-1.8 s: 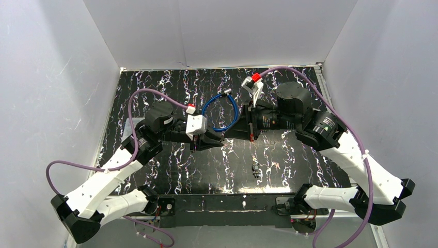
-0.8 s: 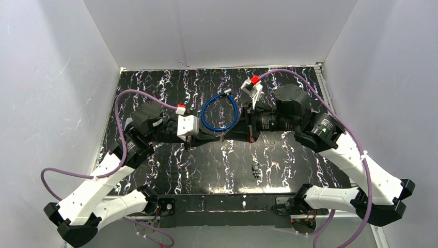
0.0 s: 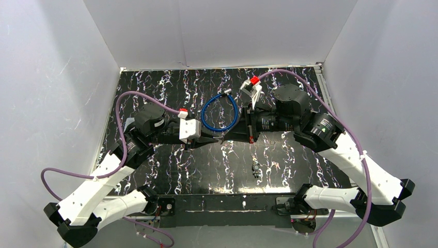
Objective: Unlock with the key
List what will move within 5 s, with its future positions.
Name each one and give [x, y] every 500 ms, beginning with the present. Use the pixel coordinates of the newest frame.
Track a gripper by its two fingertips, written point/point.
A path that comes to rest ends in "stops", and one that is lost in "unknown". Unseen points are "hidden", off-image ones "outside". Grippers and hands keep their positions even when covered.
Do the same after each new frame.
robot's left gripper: [219, 138]/[219, 141] [219, 138]/[219, 141] [220, 138]/[220, 141] [220, 139]/[220, 145] [221, 140]/[220, 145] [222, 138]/[222, 145] [222, 145]/[222, 145] [220, 147]/[220, 148] [220, 149]/[220, 151] [221, 145]/[221, 145] [220, 143]/[220, 143]
robot's right gripper: [224, 137]/[224, 137] [224, 137]/[224, 137] [223, 137]/[223, 137] [223, 136]/[223, 136] [223, 136]/[223, 136] [223, 137]/[223, 137] [225, 139]/[225, 139] [225, 139]/[225, 139] [224, 139]/[224, 139] [225, 140]/[225, 140] [232, 140]/[237, 134]

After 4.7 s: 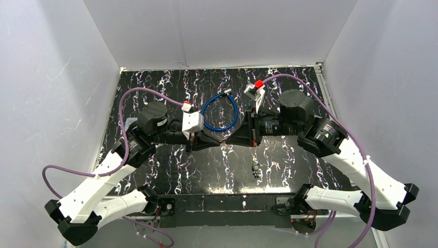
robot's left gripper: [221, 144]/[221, 144] [220, 142]/[220, 143] [221, 143]/[221, 143] [222, 143]/[222, 143] [222, 145]/[222, 148] [220, 148]/[219, 151] [219, 149]/[219, 149] [221, 146]/[221, 147] [220, 144]/[220, 145] [223, 140]/[220, 157] [226, 146]/[225, 150]
robot's right gripper: [226, 141]/[226, 140] [232, 139]/[237, 133] [224, 139]/[228, 134] [226, 138]/[226, 138] [226, 139]/[226, 139] [226, 141]/[226, 141] [228, 141]/[228, 141] [228, 140]/[228, 140] [227, 140]/[227, 140] [226, 142]/[226, 142] [229, 143]/[229, 143]

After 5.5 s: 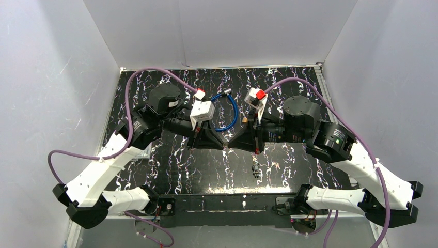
small keys on a ring: [226, 145] [224, 143] [224, 142] [225, 143] [227, 145] [230, 145] [230, 145] [229, 147] [228, 149] [228, 186] [228, 186]
robot's left gripper: [224, 146]/[224, 147] [222, 143]/[222, 144] [222, 141]/[222, 142] [220, 144]/[220, 145] [220, 141]/[220, 143] [221, 140]/[220, 152] [226, 143]/[225, 146] [226, 146]/[226, 147] [224, 147]/[224, 147] [218, 138]/[217, 138] [208, 154]/[207, 166]
robot's right gripper: [229, 143]/[229, 143] [227, 141]/[227, 141] [226, 141]/[226, 141] [227, 142]/[227, 142] [231, 146]/[231, 146] [236, 144]/[236, 144] [233, 144]/[233, 144] [232, 146]/[232, 146] [230, 147]/[231, 143] [235, 145]/[237, 138] [236, 169]/[241, 164]

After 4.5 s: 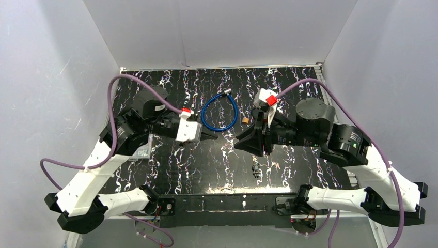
small keys on a ring: [228, 186] [228, 186] [228, 187] [229, 189] [227, 190] [224, 192] [222, 192] [219, 193] [218, 193] [217, 192] hidden
robot's left gripper: [218, 138]/[218, 139] [209, 153]/[208, 165] [202, 153]/[203, 164] [202, 152]/[202, 163] [203, 151]/[204, 162] [204, 150]/[205, 162] [204, 150]/[204, 162] [201, 147]/[202, 159] stops
robot's right gripper: [234, 145]/[237, 138] [234, 165]/[239, 160] [228, 181]/[233, 177] [227, 187]/[231, 183] [228, 189]/[228, 189] [230, 187]/[230, 187] [227, 189]/[231, 183] [224, 192]/[227, 185] [222, 189]/[226, 183] [219, 192]/[223, 186] [218, 193]/[221, 188]

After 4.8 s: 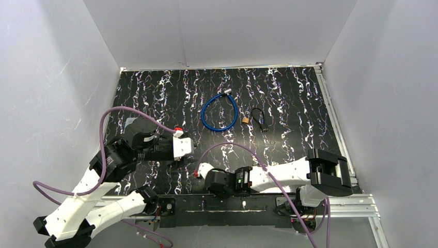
small keys on a ring: hidden hidden hidden hidden [219, 162] [222, 159] [223, 157] [225, 155] [227, 153] [228, 151] [223, 152]
robot's left gripper: [198, 147]/[198, 159] [198, 147]/[198, 159] [198, 147]/[199, 159] [199, 142]/[200, 154] [205, 149]/[206, 163] [226, 144]/[224, 163] [226, 150]/[223, 168] [228, 154]/[227, 157] [224, 157]/[224, 158] [222, 158]/[222, 158] [219, 155]/[218, 156]
robot's right gripper: [219, 193]/[222, 187] [217, 192]/[219, 188] [216, 191]/[218, 188] [216, 181]/[218, 178] [222, 164]/[224, 161] [224, 156]/[226, 153] [225, 154]/[227, 152] [226, 153]/[228, 151] [231, 154]/[233, 151] [233, 156]/[236, 152] [232, 149]/[237, 141]

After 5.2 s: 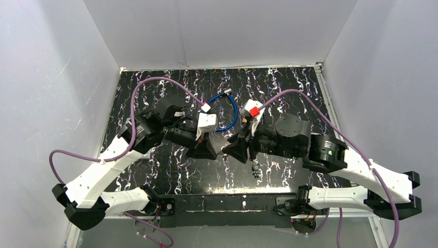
small keys on a ring: [220, 153] [213, 161] [213, 165] [215, 163] [216, 163] [215, 162] [215, 163] [216, 164] [224, 165] [233, 162] [249, 147]
robot's left gripper: [217, 158]/[217, 158] [210, 163]/[210, 163] [210, 166]/[210, 166] [210, 165]/[210, 165] [209, 163]/[209, 163] [209, 160]/[209, 160] [209, 159]/[209, 159] [209, 158]/[209, 158] [209, 139]/[210, 160] [213, 137]/[212, 160] [220, 116]/[227, 136]
robot's right gripper: [223, 149]/[228, 140] [215, 154]/[218, 145] [212, 159]/[215, 151] [211, 156]/[212, 153] [213, 156]/[213, 156] [213, 155]/[213, 155] [212, 159]/[214, 155] [213, 157]/[213, 157] [224, 160]/[224, 160] [232, 155]/[232, 155] [250, 140]/[250, 140]

